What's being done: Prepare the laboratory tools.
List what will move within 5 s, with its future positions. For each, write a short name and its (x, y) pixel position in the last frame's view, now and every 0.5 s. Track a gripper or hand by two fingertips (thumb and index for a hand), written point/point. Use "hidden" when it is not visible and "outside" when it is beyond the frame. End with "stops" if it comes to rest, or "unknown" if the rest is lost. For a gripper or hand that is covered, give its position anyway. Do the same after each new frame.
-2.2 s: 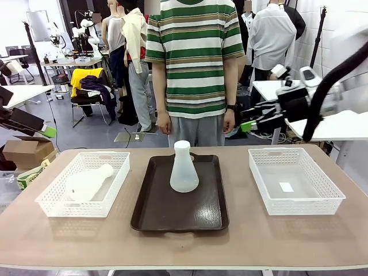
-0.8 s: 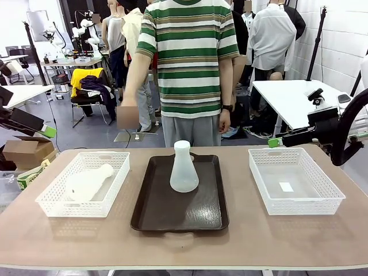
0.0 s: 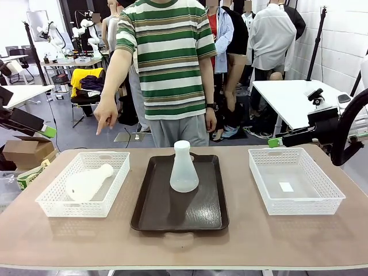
hand on the left: (111, 127)/(97, 134) (114, 127)/(100, 134) (119, 126)/(105, 132) (124, 123)/(110, 128) (126, 123)/(113, 128) (140, 131)/(134, 135) (158, 132)/(156, 134) (163, 133)/(160, 135) (164, 133)/(162, 135) (166, 132)/(163, 134) (167, 131)/(164, 133)
hand on the right: (208, 130)/(210, 132) (209, 130)/(211, 132) (213, 130)/(214, 132) (218, 131)/(220, 133) (220, 131)/(222, 134) stops
robot's left gripper: (51, 134)/(33, 132) (51, 134)/(33, 132) (52, 134)/(34, 132) (70, 134)/(48, 128) (85, 141)/(66, 133) (95, 153)/(78, 146) (105, 163)/(89, 157) (109, 171)/(94, 164) (109, 174)/(95, 167) (112, 176)/(98, 169) (111, 176)/(100, 171)

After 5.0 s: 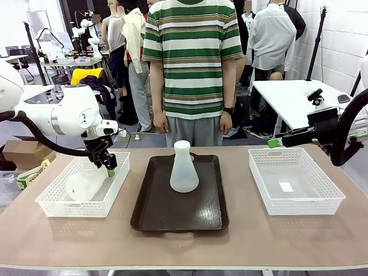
translucent white conical flask with cap: (87, 183) (86, 183) (86, 183) (86, 183) (86, 183) (86, 183) (86, 183) (85, 183) (78, 175) (74, 172) (75, 172)
hand on the left: (167, 131)/(164, 133) (168, 131)/(166, 133) (168, 131)/(166, 133) (167, 132)/(164, 134) (166, 132)/(163, 134) (164, 133)/(162, 135) (165, 133)/(163, 135) (162, 132)/(160, 135) (148, 133)/(145, 136) (145, 134)/(143, 136) (152, 133)/(150, 135)
hand on the right: (221, 132)/(223, 135) (221, 132)/(223, 135) (221, 132)/(223, 135) (220, 132)/(222, 135) (219, 133)/(221, 135) (219, 133)/(220, 135) (217, 132)/(220, 138) (208, 123)/(212, 130) (197, 121)/(204, 128) stops
robot's left gripper: (111, 176)/(100, 171) (110, 175)/(102, 171) (111, 176)/(101, 172) (111, 176)/(102, 172) (111, 176)/(102, 172) (111, 176)/(102, 172) (111, 176)/(102, 172) (110, 175)/(101, 171) (104, 161)/(95, 156) (104, 164)/(95, 158) (105, 159)/(96, 153)

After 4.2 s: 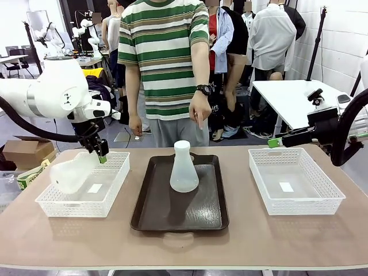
translucent white conical flask with cap: (74, 172) (75, 172) (75, 172) (75, 172) (76, 173) (76, 174) (82, 164) (93, 149) (99, 147) (116, 151) (135, 157)
hand on the left: (141, 134)/(139, 136) (148, 133)/(145, 135) (155, 133)/(152, 135) (159, 132)/(157, 134) (161, 132)/(159, 134) (163, 131)/(161, 133) (163, 131)/(161, 133) (163, 131)/(161, 133) (165, 131)/(162, 133) stops
hand on the right: (194, 121)/(201, 129) (195, 120)/(202, 127) (197, 118)/(203, 126) (198, 118)/(204, 125) (200, 119)/(205, 126) (201, 119)/(206, 127) (202, 119)/(207, 127) (203, 119)/(208, 127) (205, 119)/(210, 127) (207, 120)/(212, 128) (208, 121)/(213, 129)
robot's left gripper: (102, 161)/(93, 156) (104, 163)/(95, 158) (105, 155)/(96, 149) (104, 160)/(95, 154) (105, 161)/(96, 155) (105, 161)/(96, 155) (106, 158)/(98, 151) (122, 136)/(120, 124) (125, 130)/(124, 117) (130, 133)/(132, 120) (140, 140)/(148, 126)

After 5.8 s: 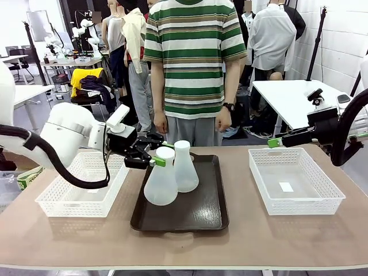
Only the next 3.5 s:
translucent white conical flask with cap: (162, 179) (160, 184) (158, 190) (159, 187) (161, 192) stops
robot's left gripper: (166, 163)/(174, 149) (164, 169)/(173, 156) (159, 177)/(169, 164) (160, 170)/(170, 157) (154, 174)/(170, 153) (149, 172)/(167, 153) stops

